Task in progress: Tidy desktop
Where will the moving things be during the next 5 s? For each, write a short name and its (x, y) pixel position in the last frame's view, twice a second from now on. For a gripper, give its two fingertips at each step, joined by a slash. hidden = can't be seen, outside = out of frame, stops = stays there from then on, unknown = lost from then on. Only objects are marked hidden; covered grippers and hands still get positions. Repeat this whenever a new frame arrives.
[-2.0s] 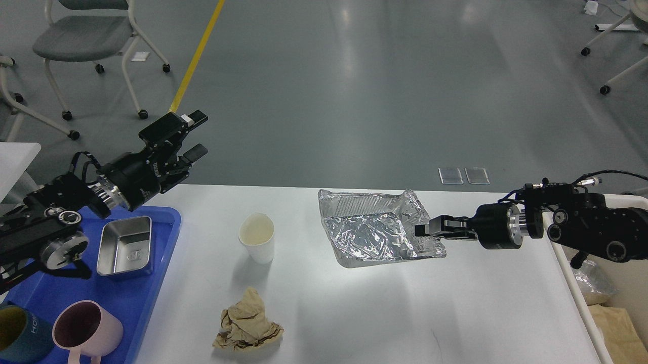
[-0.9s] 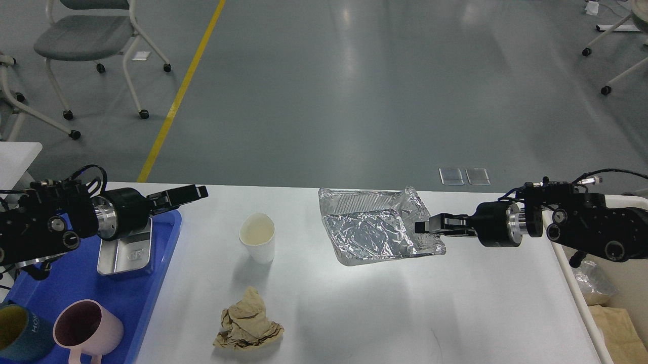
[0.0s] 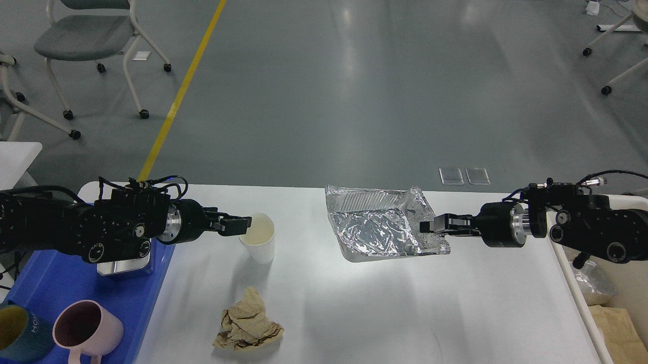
white paper cup: (258, 239) (258, 239) (257, 239) (256, 242) (260, 208) (283, 162) (357, 146) (391, 172) (406, 201) (411, 212) (411, 214)
robot's left gripper: (249, 218)/(217, 210) (257, 225)/(230, 217) (251, 227)/(235, 222) (241, 231)/(241, 231) (243, 223)/(243, 223) (260, 139)/(260, 139) (347, 116)/(347, 116) (391, 157)/(391, 157) (397, 179)/(396, 178) (407, 194)/(397, 184) (420, 197)/(392, 172)

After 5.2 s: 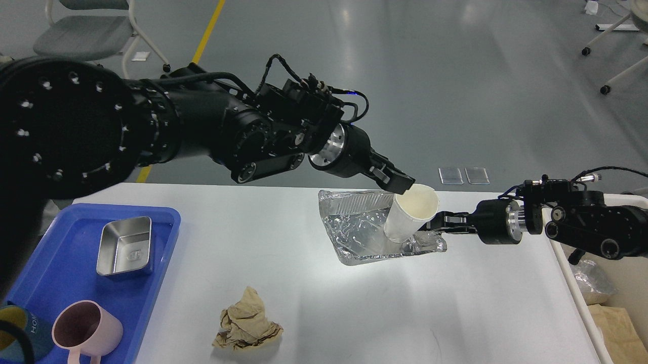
white paper cup: (410, 212) (411, 218) (403, 220) (404, 221) (407, 222) (410, 223) stops
aluminium foil tray: (379, 226) (380, 233) (373, 236) (374, 237) (377, 237) (379, 237) (378, 239) (379, 241) stops
robot's left gripper: (408, 176)/(376, 152) (270, 87)/(235, 83) (174, 121)/(142, 126) (139, 130)/(107, 138) (191, 236)/(161, 229) (240, 282)/(213, 265) (190, 216)/(159, 200) (219, 288)/(192, 266) (257, 323)/(235, 294) (268, 336)/(248, 304) (257, 326)/(251, 315)

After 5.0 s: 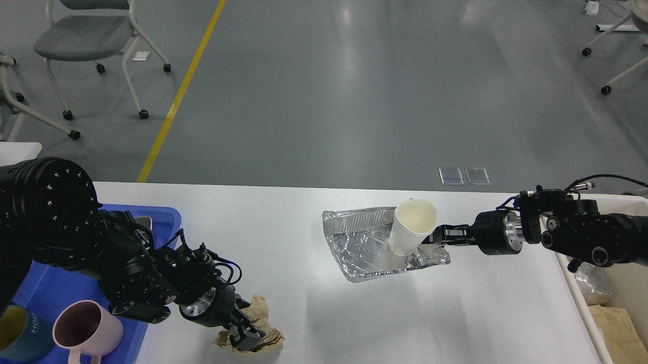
white paper cup: (412, 226) (413, 225) (413, 225) (411, 223) (410, 219) (408, 216) (407, 214) (409, 215) (420, 211) (473, 183) (560, 185)
aluminium foil tray: (383, 242) (383, 241) (383, 240) (382, 238) (380, 235) (378, 231) (377, 231) (378, 239) (391, 233) (436, 195) (520, 189)
crumpled brown paper: (250, 327) (241, 330) (235, 242) (249, 170) (293, 176) (358, 206) (374, 216) (378, 240) (390, 235) (435, 199) (519, 192)
robot's left gripper: (258, 326)/(251, 314) (252, 323)/(252, 323) (239, 230)/(239, 229) (258, 156)/(257, 155) (291, 158)/(290, 156) (372, 198)/(371, 196) (388, 216)/(375, 195) (396, 212)/(373, 178) (415, 86)/(376, 84) outside/(229, 24) (143, 18)/(167, 60)
robot's right gripper: (418, 238)/(418, 238) (418, 238)/(418, 238) (418, 237)/(418, 237) (416, 234)/(416, 234) (414, 231)/(414, 231) (412, 228)/(412, 228) (411, 225)/(411, 225) (413, 225)/(413, 225) (423, 224)/(423, 224) (476, 195)/(476, 195) (563, 200)/(563, 200)

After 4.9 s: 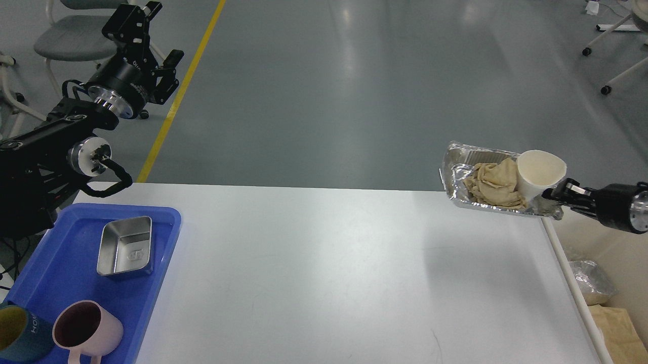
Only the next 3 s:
white paper cup: (539, 175) (644, 225) hidden hidden hidden hidden hidden
aluminium foil tray: (498, 181) (607, 222) (638, 243) (641, 261) (618, 323) (609, 338) (609, 339)
crumpled brown paper: (496, 184) (608, 221) (635, 245) (639, 262) hidden hidden hidden
robot's left gripper: (155, 7)/(176, 51) (124, 44)/(154, 82) (122, 48)/(153, 84) (121, 51)/(153, 87) (119, 50)/(150, 86) (122, 49)/(153, 85) (115, 39)/(152, 73)
robot's right gripper: (543, 192)/(543, 192) outside outside outside outside outside (607, 115)/(595, 153)

